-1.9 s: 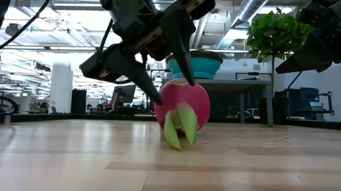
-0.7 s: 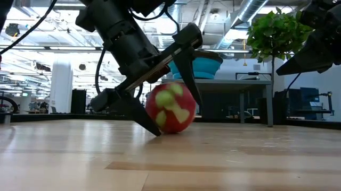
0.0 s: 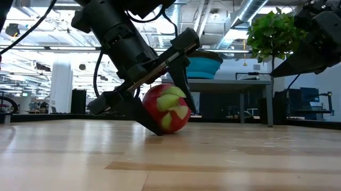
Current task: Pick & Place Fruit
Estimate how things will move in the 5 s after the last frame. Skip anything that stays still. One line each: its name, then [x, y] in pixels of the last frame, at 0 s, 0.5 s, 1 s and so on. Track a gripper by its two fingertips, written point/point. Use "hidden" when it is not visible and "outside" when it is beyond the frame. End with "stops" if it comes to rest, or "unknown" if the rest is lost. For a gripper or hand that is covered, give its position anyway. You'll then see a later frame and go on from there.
pink dragon fruit: [167, 108] [177, 109] [181, 108] [188, 102] [199, 59] [200, 7] [198, 3] [202, 14] [203, 34] [202, 38] [201, 38]
robot's left gripper: [163, 134]/[195, 114] [171, 131]/[193, 116] [177, 126]/[190, 118] [190, 117]/[197, 111] [213, 85]/[218, 80] outside [191, 12]/[193, 8] [203, 27]/[205, 24] [204, 51]/[206, 49] [201, 51]/[205, 47] [201, 52]/[206, 47]
robot's right gripper: [272, 76]/[272, 76] [272, 76]/[272, 76] [272, 76]/[272, 76] [272, 76]/[272, 76] [275, 79]/[275, 79] [272, 80]/[272, 80] [265, 83]/[265, 83] [265, 85]/[265, 85] stops

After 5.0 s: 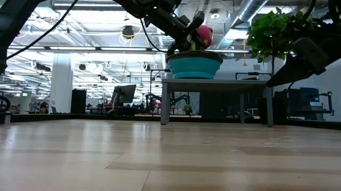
pink dragon fruit: [201, 38] [190, 26] [193, 13] [199, 1] [217, 6] [199, 30] [202, 43] [201, 48] [205, 51] [199, 44] [196, 53]
robot's left gripper: [201, 52]/[206, 47] [192, 41]/[194, 39] [191, 34]/[193, 32] [202, 8]/[204, 5] [226, 9]/[228, 5] [196, 41]/[198, 39] [197, 53]/[199, 51] [194, 59]/[202, 53] [196, 48]/[205, 40] [190, 34]/[197, 27] [184, 52]/[193, 45]
robot's right gripper: [266, 86]/[266, 86] [270, 90]/[270, 90] [271, 92]/[271, 92] [272, 93]/[272, 93] [272, 93]/[272, 93] [273, 96]/[273, 96] stops

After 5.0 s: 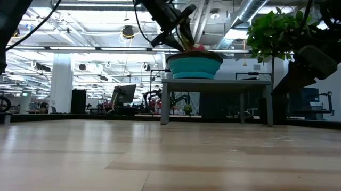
robot's left gripper: [184, 52]/[193, 45] [185, 45]/[197, 34] [184, 18]/[193, 6] outside [213, 9]/[213, 9] outside [120, 0]/[120, 0] [116, 17]/[116, 17] [117, 17]/[117, 17] [114, 19]/[114, 19] [103, 17]/[103, 17]
robot's right gripper: [271, 96]/[271, 96] [271, 96]/[271, 96] [271, 96]/[271, 96] [272, 97]/[272, 97] [271, 96]/[271, 96] [261, 90]/[261, 90] [257, 90]/[257, 90] [233, 74]/[233, 74] [247, 54]/[247, 54] [265, 41]/[265, 41] [278, 27]/[278, 27]

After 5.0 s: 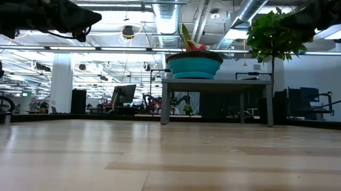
robot's left gripper: [102, 17]/[102, 17] [96, 18]/[96, 18] [95, 32]/[95, 32] [94, 40]/[94, 40] [93, 45]/[93, 45] [93, 45]/[93, 45] [93, 46]/[93, 46] [93, 46]/[93, 46] [93, 45]/[93, 45] [91, 35]/[91, 35] [91, 34]/[91, 34]
robot's right gripper: [278, 26]/[278, 26] [273, 30]/[273, 30] [269, 43]/[269, 43] [272, 44]/[272, 44] [272, 45]/[272, 45] [275, 58]/[275, 58] [268, 54]/[268, 54] [273, 47]/[273, 47] [272, 57]/[272, 57] stops

